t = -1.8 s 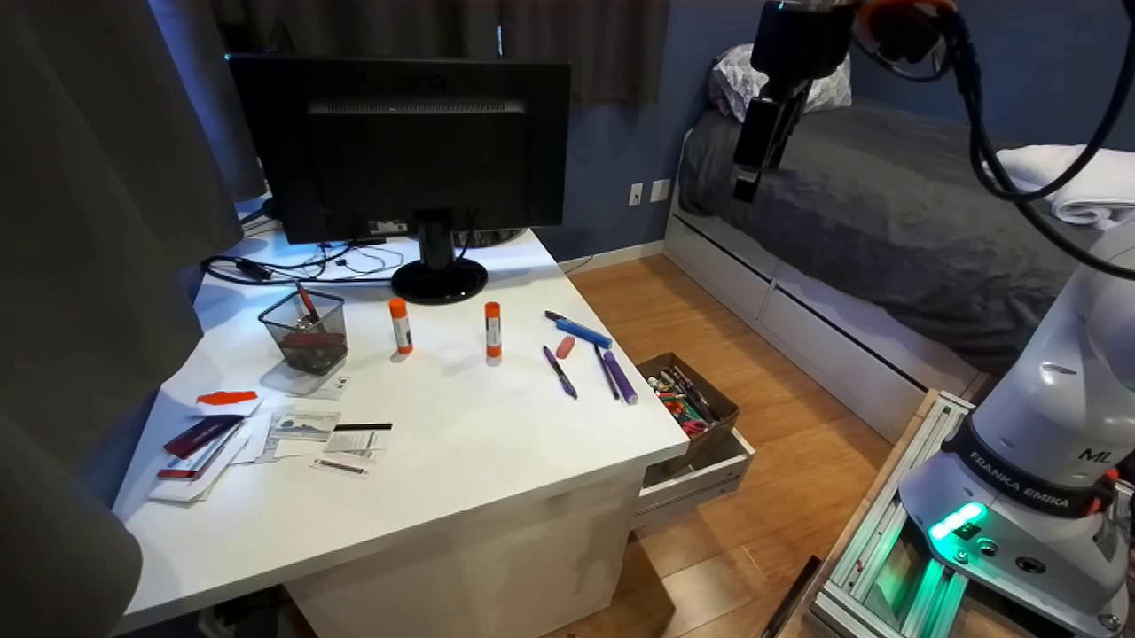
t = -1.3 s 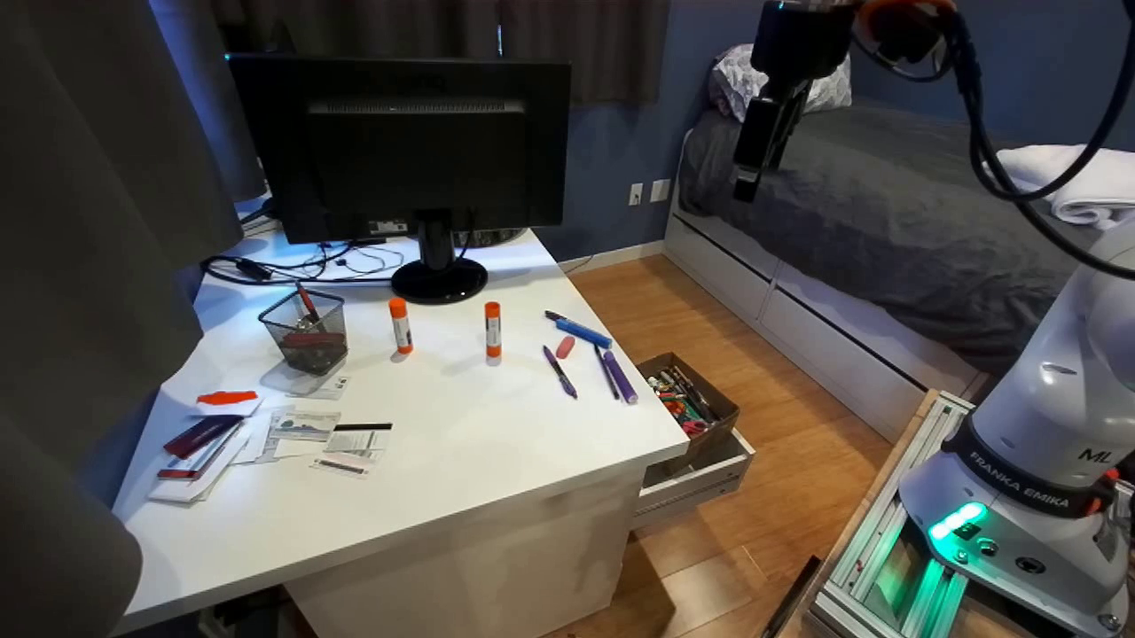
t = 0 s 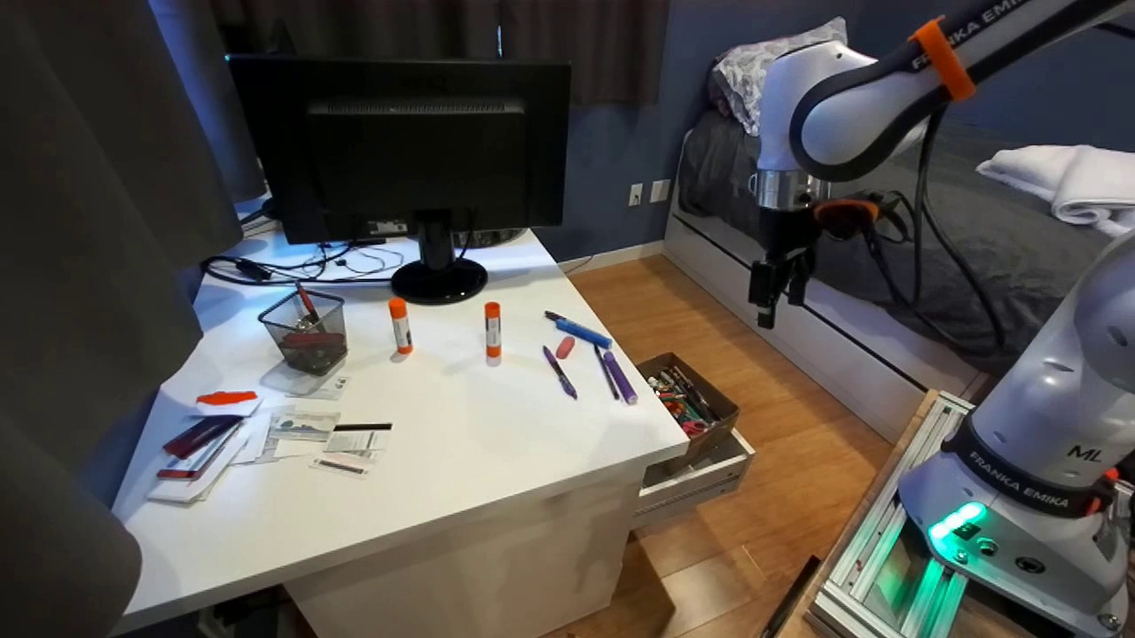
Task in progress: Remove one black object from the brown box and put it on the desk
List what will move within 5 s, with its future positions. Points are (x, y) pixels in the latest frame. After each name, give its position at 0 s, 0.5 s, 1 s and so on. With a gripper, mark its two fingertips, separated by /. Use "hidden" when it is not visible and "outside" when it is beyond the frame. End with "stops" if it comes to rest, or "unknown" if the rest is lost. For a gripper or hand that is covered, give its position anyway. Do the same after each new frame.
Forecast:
gripper: (794, 302)/(766, 324) (793, 308)/(766, 330) (781, 312)/(758, 336) (740, 332)/(728, 362) (707, 344)/(699, 373) (686, 347)/(677, 374) (683, 355)/(675, 381) (675, 371)/(667, 396) (661, 374)/(653, 399) (647, 380)/(640, 404) (640, 386)/(635, 405)

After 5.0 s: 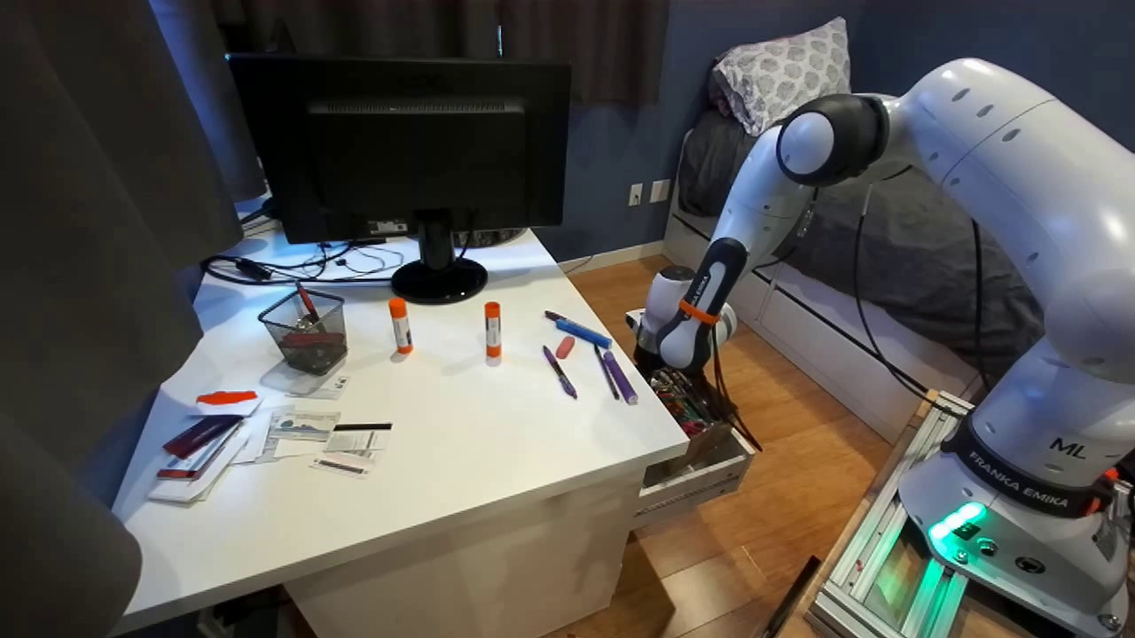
black tape dispenser: hidden hidden hidden hidden (641, 378) (656, 354) (646, 303) (599, 280) (589, 287) (567, 300) (545, 315)
gripper: (640, 386)/(635, 405) (635, 387)/(631, 406) (632, 392)/(629, 406) (635, 387)/(632, 401) (642, 378)/(639, 391) (662, 348)/(661, 362) (652, 293)/(652, 305) (602, 272)/(606, 286) (601, 273)/(606, 286) (567, 294)/(573, 309) (548, 307)/(553, 322)

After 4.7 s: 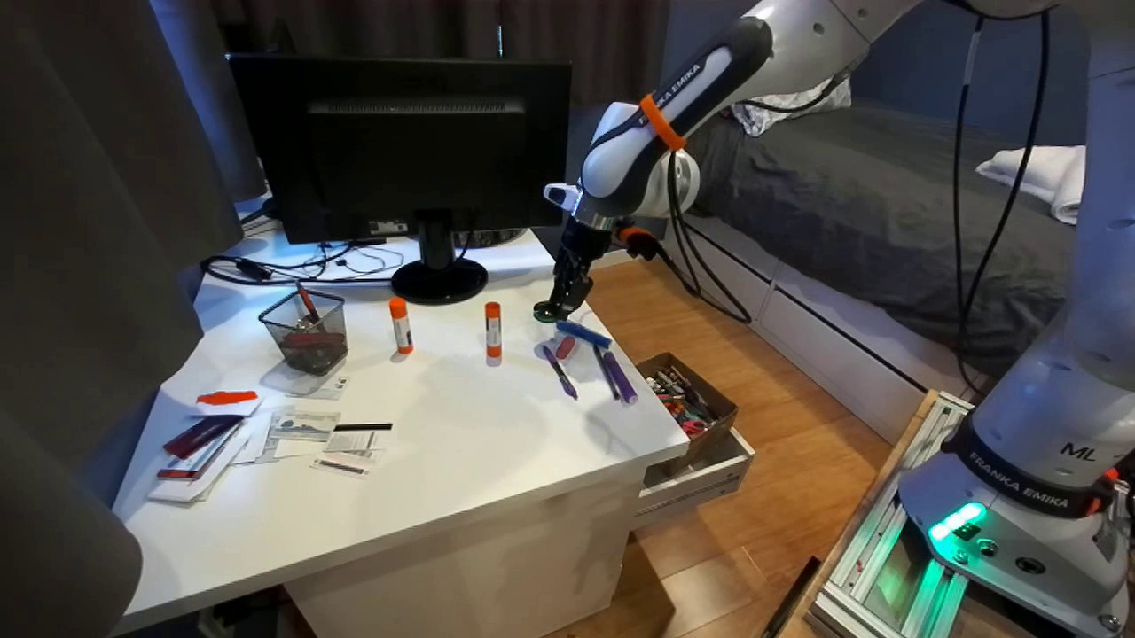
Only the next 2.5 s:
black tape dispenser: (551, 310) (540, 318) (534, 326) stops
gripper: (556, 302)/(561, 317) (543, 311)/(548, 325) (536, 317)/(542, 333) (530, 304)/(542, 328) (595, 268)/(605, 286) (693, 272)/(696, 289)

